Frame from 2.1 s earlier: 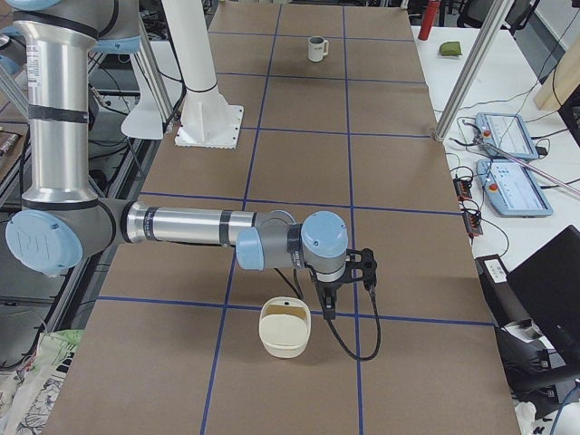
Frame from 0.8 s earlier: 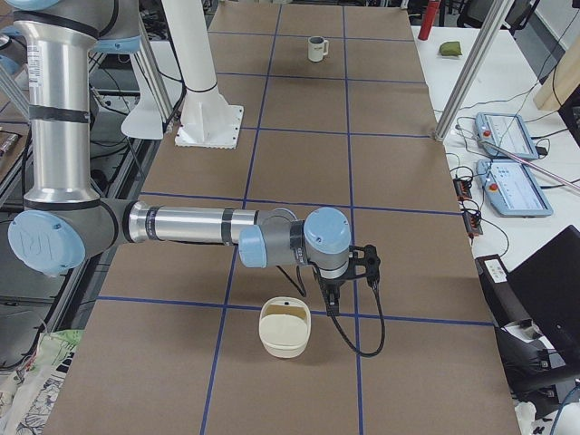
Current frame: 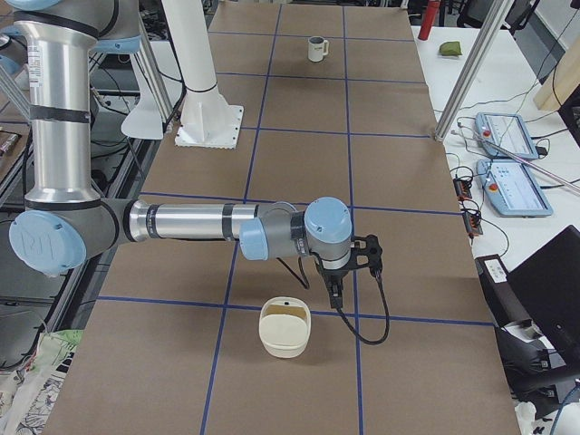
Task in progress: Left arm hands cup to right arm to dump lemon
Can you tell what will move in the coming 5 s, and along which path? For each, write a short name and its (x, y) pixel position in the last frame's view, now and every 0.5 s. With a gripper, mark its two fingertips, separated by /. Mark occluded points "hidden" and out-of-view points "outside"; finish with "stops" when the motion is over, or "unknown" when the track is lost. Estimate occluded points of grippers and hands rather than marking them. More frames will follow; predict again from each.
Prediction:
white mug: (316, 49) (316, 49) (316, 49) (316, 49) (316, 49) (318, 45) (321, 42) (323, 38) (331, 34) (340, 34) (348, 44)
robot's left gripper: outside/(338, 6) (326, 17)/(327, 24) (317, 27)/(318, 34) (315, 33)/(316, 40) (314, 37)/(315, 44) (317, 42)/(317, 47) (316, 44)/(316, 44) (321, 34)/(321, 35) (328, 29)/(328, 29) (336, 27)/(336, 28) (345, 39)/(346, 40)
robot's right gripper: (334, 268)/(337, 301) (334, 268)/(337, 301) (334, 267)/(337, 300) (333, 268)/(336, 301) (334, 267)/(337, 300) (334, 267)/(337, 300) (335, 265)/(338, 298) (351, 238)/(357, 268) (365, 181)/(374, 205) (366, 142)/(372, 163) (365, 123)/(376, 141)

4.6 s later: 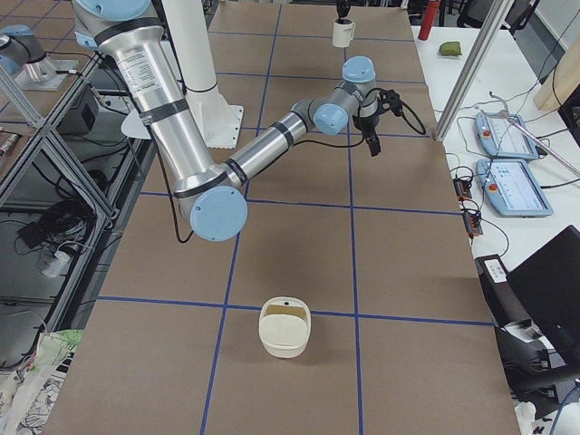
white mug: (343, 34) (350, 48) (357, 62) (364, 77) (358, 86) (350, 95) (344, 101) (340, 101) (337, 101) stops
robot's left gripper: (339, 28)/(339, 29) (347, 46)/(347, 46) (354, 60)/(355, 61) (360, 71)/(360, 71) (358, 80)/(358, 81) (346, 90)/(347, 91) (339, 95)/(339, 95) (335, 95)/(336, 96) (334, 94)/(334, 94) (331, 95)/(331, 95) (328, 93)/(331, 95)
robot's right gripper: (365, 137)/(374, 157) (364, 118)/(376, 135) (351, 104)/(364, 120) (334, 100)/(346, 113) (327, 99)/(338, 111) (327, 99)/(338, 110) (327, 100)/(339, 111) stops

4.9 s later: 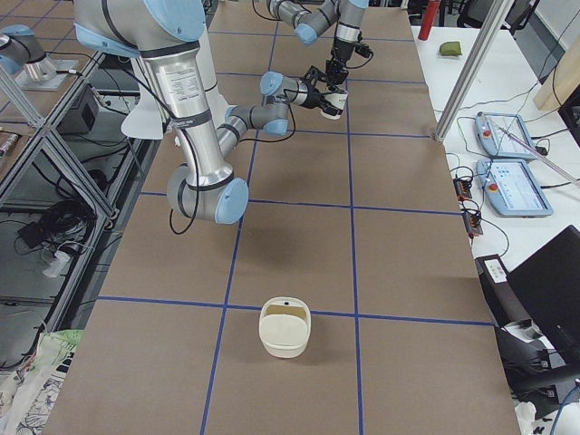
white mug: (333, 103) (341, 105) (346, 112) (344, 127) (331, 160) (311, 203) (292, 244) (286, 262) (285, 270) (286, 271) (288, 273)
yellow-green lemon: hidden hidden hidden hidden hidden hidden (287, 248) (280, 263) hidden hidden hidden
robot's left gripper: (329, 94)/(331, 95) (331, 81)/(340, 88) (345, 73)/(354, 79) (350, 74)/(357, 81) stops
robot's right gripper: (331, 102)/(341, 112) (333, 102)/(343, 112) (349, 112)/(360, 122) (349, 127)/(359, 139) (326, 151)/(336, 168) (308, 195)/(316, 218) (290, 234)/(296, 261) (284, 247)/(285, 275) (286, 254)/(283, 278) (292, 256)/(285, 275) (297, 263)/(288, 274)

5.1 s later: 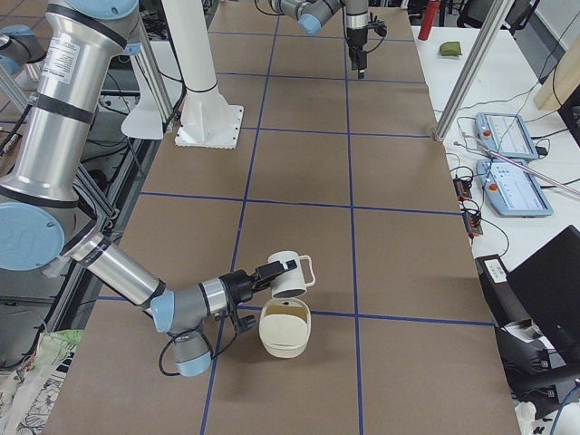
white mug: (288, 274) (290, 272) (290, 271) (290, 271) (287, 272) (286, 272) (284, 270) (282, 268) (283, 266) (284, 264) (285, 260)
robot's left gripper: (355, 73)/(361, 81) (354, 74)/(360, 83) (354, 76)/(359, 84) (353, 77)/(358, 86) (352, 78)/(357, 87) (352, 79)/(358, 87) stops
robot's right gripper: (297, 263)/(288, 273) (299, 264)/(289, 267) (300, 263)/(289, 261) (301, 267)/(291, 262) (299, 270)/(289, 262) (297, 270)/(286, 259) (296, 270)/(285, 258) (294, 268)/(281, 254) (293, 266)/(281, 253) (292, 260)/(282, 254) (292, 252)/(287, 258)

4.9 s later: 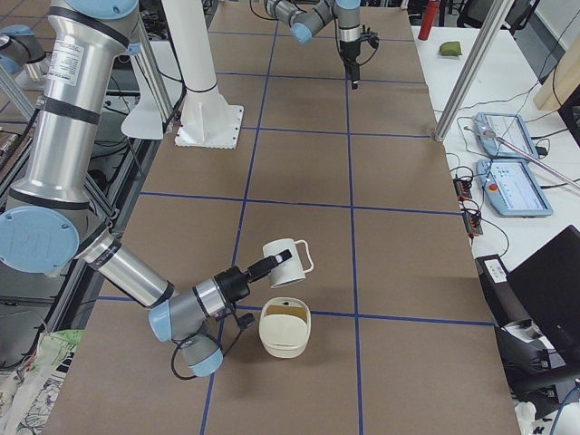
white mug: (285, 262) (291, 249) (297, 237) (320, 209) (361, 164) (392, 135) (391, 120) (376, 110) (360, 100) (354, 96) (354, 95)
robot's left gripper: (350, 82)/(355, 91) (350, 82)/(355, 91) (349, 82)/(354, 91) (349, 83)/(354, 92) (350, 82)/(355, 91) (351, 80)/(356, 89) (357, 76)/(363, 85) (362, 68)/(370, 75) (364, 68)/(374, 72) (359, 70)/(369, 72) (352, 74)/(362, 77)
robot's right gripper: (292, 253)/(286, 257) (290, 244)/(290, 260) (290, 228)/(293, 249) (315, 189)/(320, 218) (355, 149)/(361, 180) (388, 131)/(398, 156) (387, 117)/(398, 134) (365, 115)/(375, 125) (352, 101)/(360, 107) stops

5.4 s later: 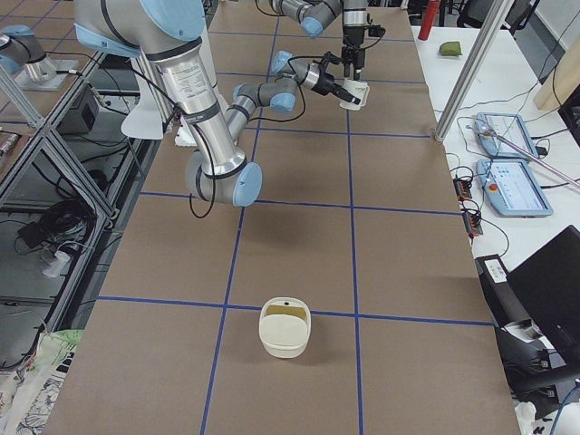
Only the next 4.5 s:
white mug: (354, 95) (354, 95) (354, 95) (355, 95) (355, 95) (359, 92) (375, 79) (392, 66) (388, 53) (375, 41)
robot's left gripper: (347, 80)/(356, 83) (345, 84)/(352, 86) (346, 87)/(351, 88) (348, 88)/(352, 89) (350, 89)/(351, 89) (352, 88)/(352, 88) (371, 75)/(371, 75) (389, 62)/(389, 63) (389, 45)/(389, 46) (366, 33)/(366, 33)
robot's right gripper: (352, 97)/(359, 103) (352, 97)/(359, 103) (352, 97)/(359, 104) (352, 97)/(359, 103) (351, 98)/(359, 104) (350, 98)/(358, 105) (350, 97)/(358, 104) (354, 97)/(363, 105) (367, 110)/(378, 122) (367, 129)/(376, 147)

